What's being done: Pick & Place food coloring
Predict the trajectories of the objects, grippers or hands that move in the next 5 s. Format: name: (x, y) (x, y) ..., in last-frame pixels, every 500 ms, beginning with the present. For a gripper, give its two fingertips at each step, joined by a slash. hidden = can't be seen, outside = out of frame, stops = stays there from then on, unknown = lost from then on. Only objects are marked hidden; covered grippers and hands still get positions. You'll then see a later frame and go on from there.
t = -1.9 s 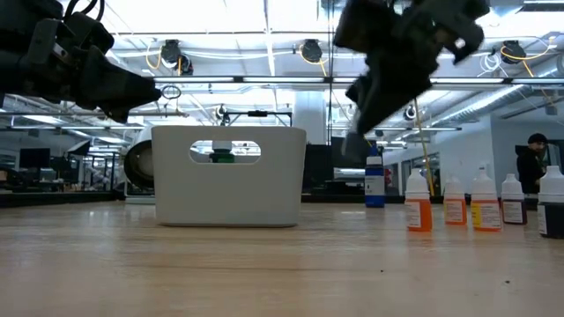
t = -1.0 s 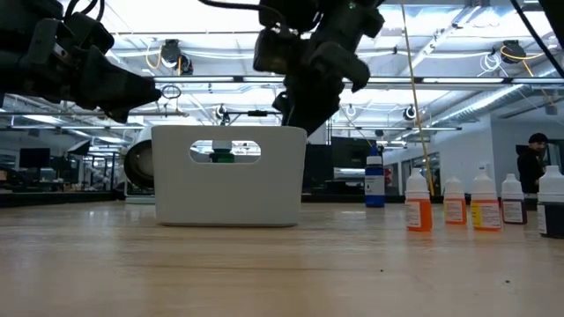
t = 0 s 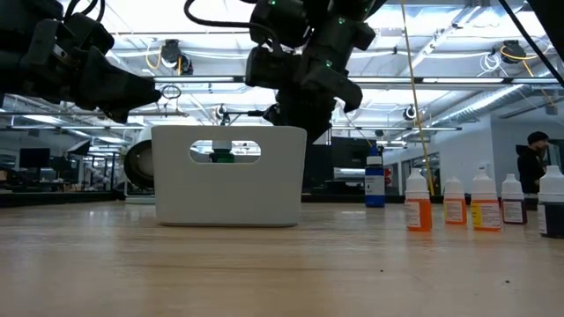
white plastic basket: (228, 175) (269, 175) stops
orange bottle with yellow label: (455, 202) (455, 202) (455, 202) (455, 202) (455, 202) (455, 202) (456, 202) (457, 202) (459, 202) (449, 191) (369, 130)
green squeeze bottle: (222, 167) (237, 167) (242, 167) stops
robot's right gripper: (277, 170)/(274, 170) (281, 195)/(278, 195) (283, 195)/(280, 195) (280, 188)/(273, 187) (338, 112)/(332, 117) (436, 153)/(427, 152) (455, 173)/(445, 172) (459, 193)/(449, 190) (462, 193)/(452, 191) (467, 192)/(462, 192) (362, 108)/(360, 109)

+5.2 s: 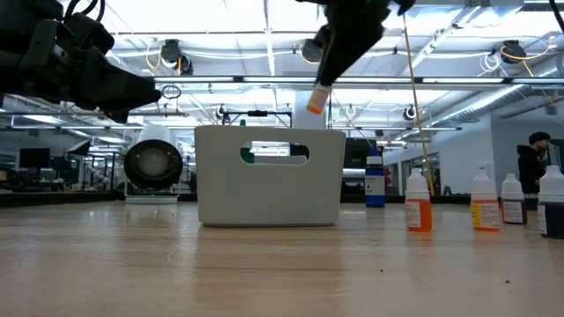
dark red dye bottle: (513, 201) (513, 201) (513, 201) (513, 201) (513, 201) (513, 201) (513, 201) (513, 201) (513, 201) (513, 201) (493, 191)
robot's right gripper: (321, 87)/(320, 89) (302, 134)/(299, 135) (299, 158)/(296, 159) (304, 186)/(301, 187) (304, 190)/(300, 190) (307, 176)/(298, 177) (378, 88)/(375, 93) (484, 141)/(485, 146) (503, 163)/(502, 170) (509, 186)/(508, 191) (505, 190)/(503, 192)

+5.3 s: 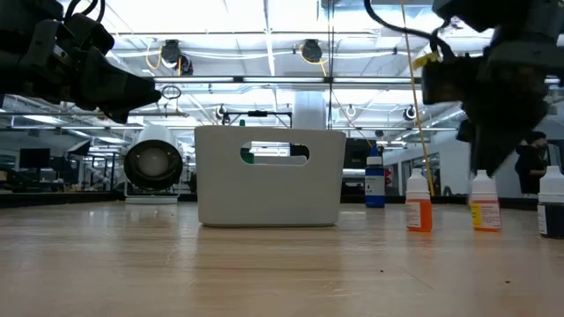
dark red dye bottle: (481, 186) (354, 99) (313, 113) (293, 152) hidden hidden hidden hidden hidden hidden hidden
robot's right gripper: (475, 179)/(474, 181) (347, 70)/(347, 73) (302, 129)/(301, 130) (294, 157)/(292, 158) (295, 182)/(294, 182) (296, 188)/(294, 189) (290, 186)/(287, 187) (295, 147)/(292, 151) (418, 60)/(414, 70) (522, 101)/(520, 102) (558, 158)/(551, 156)

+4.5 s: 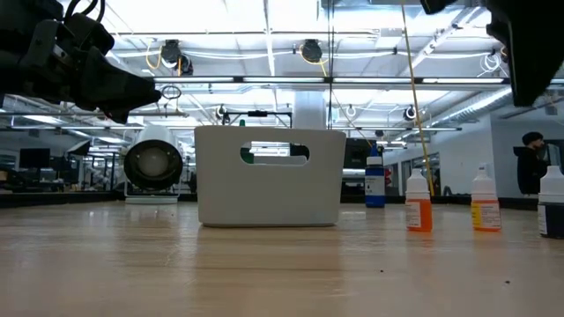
blue-black dye bottle: (553, 204) (553, 204) (553, 204) (553, 204) (517, 163) (436, 99) (314, 85) (299, 138) hidden hidden hidden
robot's right gripper: (522, 101)/(520, 102) (558, 158)/(551, 156) (546, 183)/(539, 180) (553, 184)/(548, 182) (553, 185)/(550, 184) (429, 62)/(428, 66) (316, 67)/(316, 69) (295, 138)/(295, 139) (290, 173)/(290, 174) (289, 185)/(289, 185) (290, 186)/(290, 186)

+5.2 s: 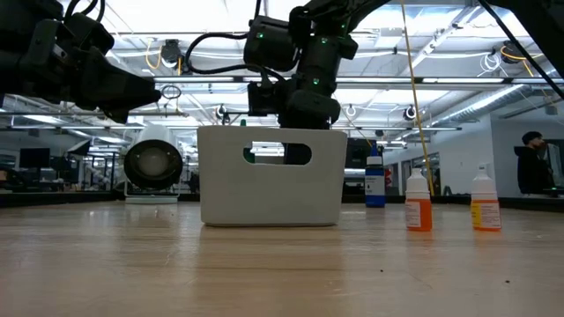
orange bottle with yellow label: (485, 203) (485, 203) (485, 203) (485, 203) (486, 203) (489, 203) (432, 143) (338, 99) (312, 124) (308, 147) hidden
robot's right gripper: (289, 184)/(288, 185) (285, 148)/(285, 150) (403, 66)/(401, 73) (476, 154)/(468, 159) (481, 188)/(474, 192) (479, 190)/(476, 192) (441, 149)/(439, 151) (321, 73)/(320, 75) (307, 127)/(306, 128) (302, 148)/(300, 150) (306, 163)/(304, 164)

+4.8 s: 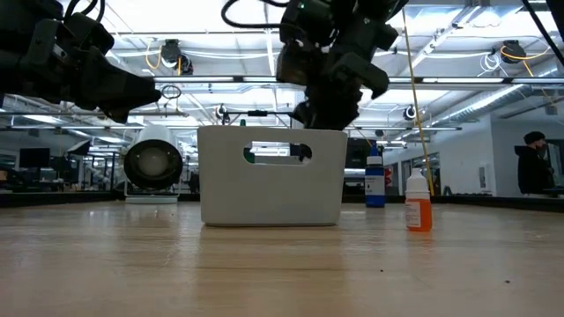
white plastic basket: (271, 176) (277, 176) (285, 176) (301, 177) stops
orange bottle with white label: (419, 203) (419, 203) (419, 203) (419, 203) (419, 203) (419, 203) (419, 203) (419, 203) (419, 203) (404, 189) (367, 154)
green squeeze bottle: (243, 167) (245, 167) (251, 167) (261, 167) stops
robot's right gripper: (304, 158)/(302, 159) (305, 169)/(303, 169) (309, 190)/(307, 191) (309, 179)/(301, 180) (354, 113)/(342, 121) (413, 136)/(399, 143) (430, 174)/(414, 181) (423, 193)/(410, 197) (412, 188)/(402, 192) (419, 194)/(413, 196) (391, 110)/(387, 114)

